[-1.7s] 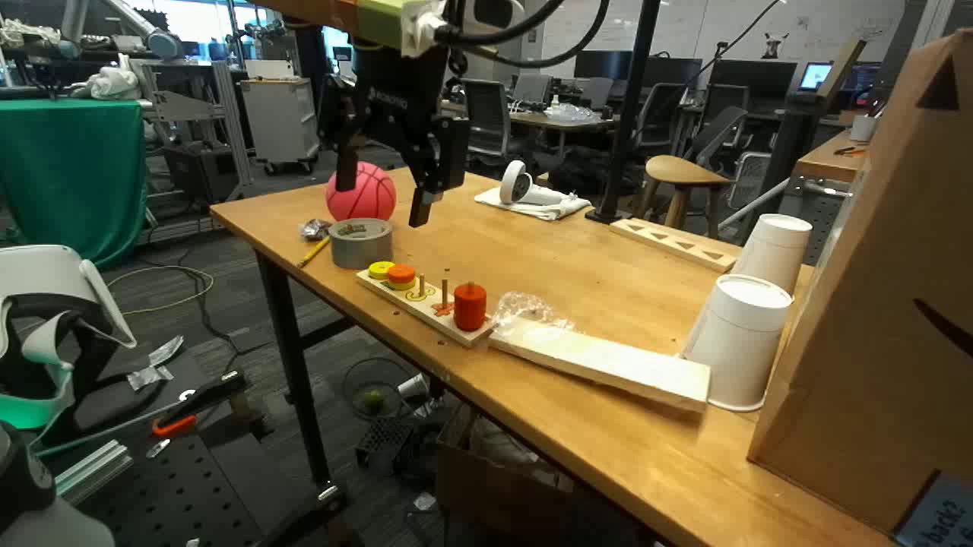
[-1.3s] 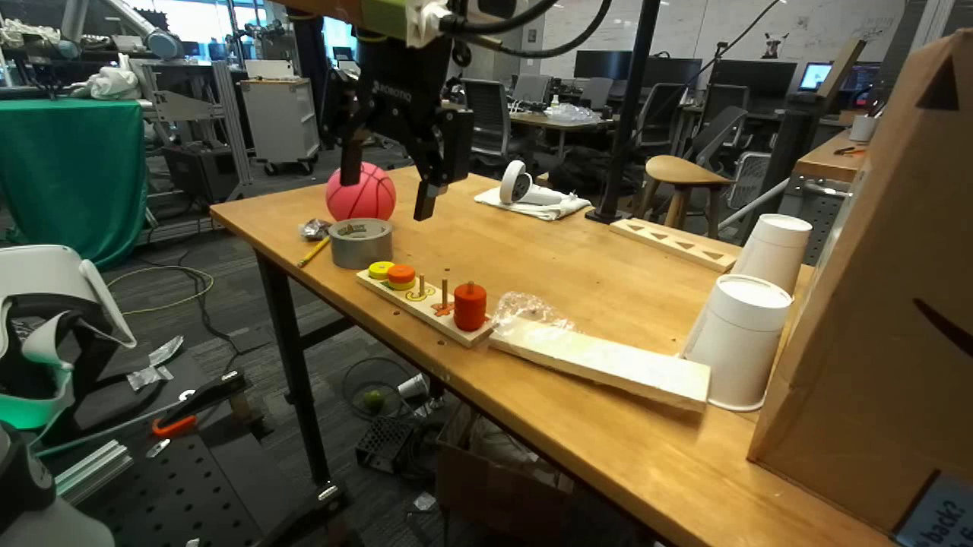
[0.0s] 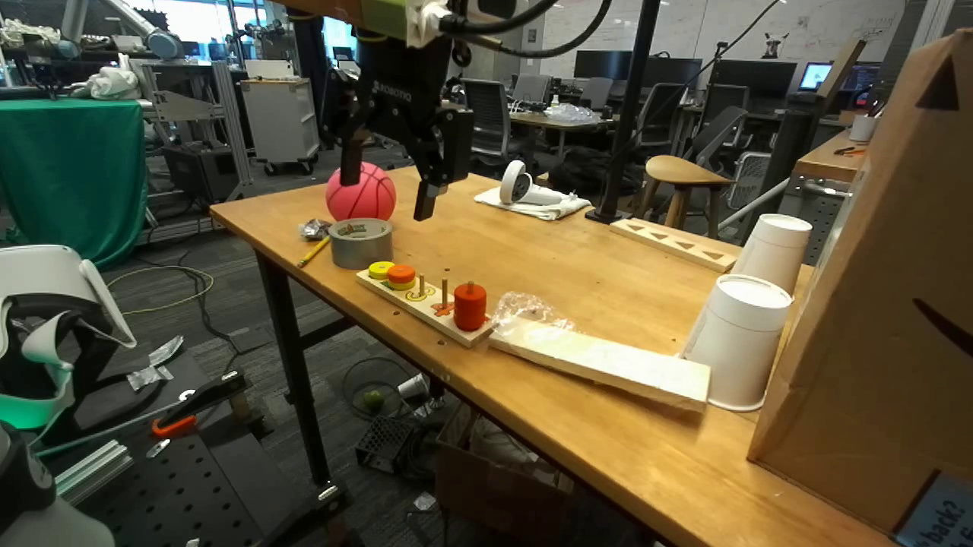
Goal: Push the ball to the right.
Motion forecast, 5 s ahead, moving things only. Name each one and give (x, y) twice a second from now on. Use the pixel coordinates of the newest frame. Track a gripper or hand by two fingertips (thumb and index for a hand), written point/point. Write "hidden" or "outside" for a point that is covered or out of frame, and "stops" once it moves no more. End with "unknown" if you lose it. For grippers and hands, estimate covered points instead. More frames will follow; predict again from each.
pink toy basketball: (360, 195) (360, 195) (360, 195) (360, 195) (360, 195) (360, 195) (363, 195) (381, 198) (403, 202) (436, 214) (458, 237)
human hand: outside outside outside outside (27, 134)/(48, 134) (63, 146)/(86, 145) (81, 144)/(103, 143) outside outside outside outside
gripper: (421, 219)/(353, 189) (395, 228)/(327, 201) (352, 205)/(286, 185) (290, 181)/(225, 162) (238, 173)/(173, 158) (247, 171)/(187, 158) (263, 170)/(208, 157) (304, 172)/(255, 159) (396, 151)/(348, 149) (375, 104)/(319, 117) (322, 171)/(260, 184)

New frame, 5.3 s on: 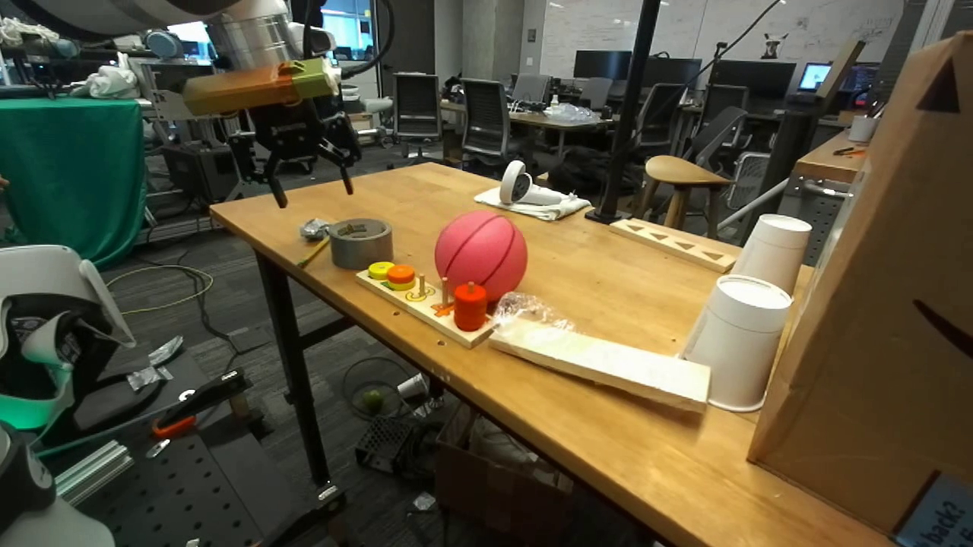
pink toy basketball: (480, 257) (491, 259) (501, 261) (510, 262) (536, 258) (593, 253) (657, 246) (675, 240) (683, 244) (694, 252) (716, 253)
gripper: (348, 192)/(287, 205) (436, 210)/(377, 224) (483, 224)/(421, 232) (500, 228)/(439, 235) (554, 226)/(496, 250) (602, 162)/(560, 207) (584, 143)/(539, 195) (501, 191)/(446, 219) (455, 200)/(401, 208) (443, 194)/(391, 193) (479, 186)/(429, 185)

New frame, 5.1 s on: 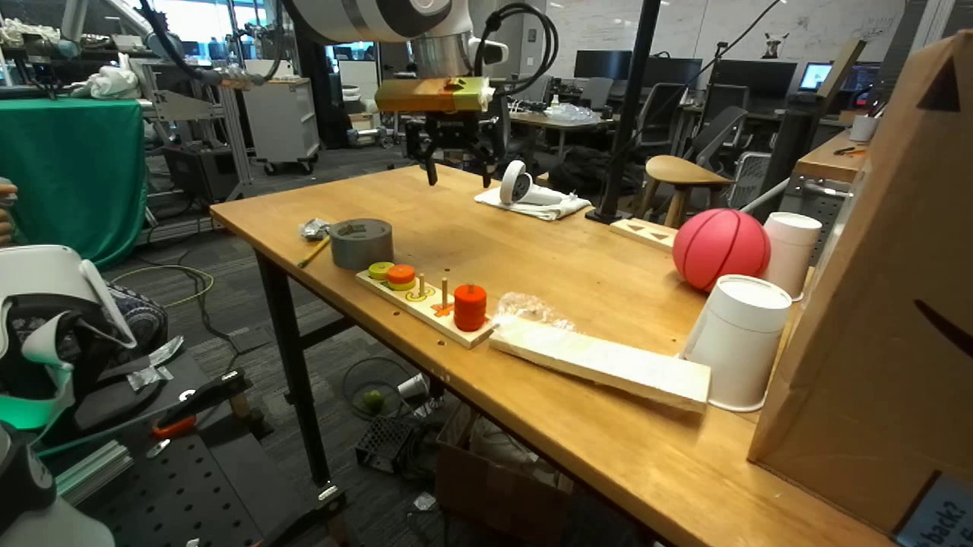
pink toy basketball: (721, 252) (701, 246) (683, 249) (681, 249) (693, 248) (689, 249) (685, 248) (690, 249) (689, 250) (687, 252) (699, 252)
gripper: (485, 186)/(435, 185) (547, 188)/(495, 189) (574, 190)/(520, 193) (571, 199)/(517, 200) (587, 201)/(536, 199) (644, 212)/(594, 210) (737, 175)/(678, 187) (732, 157)/(674, 169) (668, 183)/(616, 189) (668, 217)/(614, 221) (777, 195)/(706, 214)

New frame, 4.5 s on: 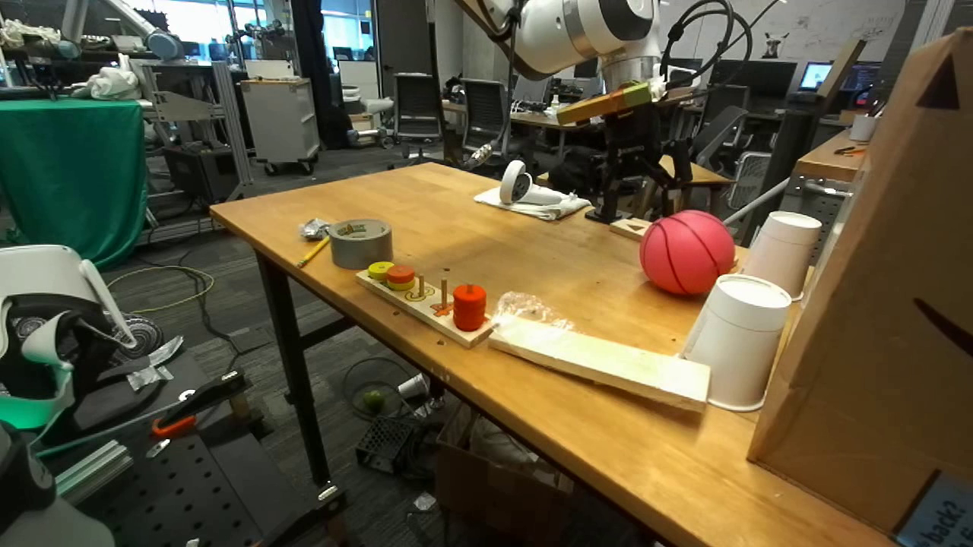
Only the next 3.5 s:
pink toy basketball: (687, 252) (700, 252) (713, 251) (677, 239) (673, 240) (704, 251) (720, 252) (767, 246)
gripper: (668, 218)/(614, 222) (792, 189)/(718, 211) (878, 128)/(795, 168) (768, 150)/(704, 173) (667, 194)/(614, 201) (645, 217)/(591, 221) (666, 239)/(614, 238) (734, 240)/(679, 246)

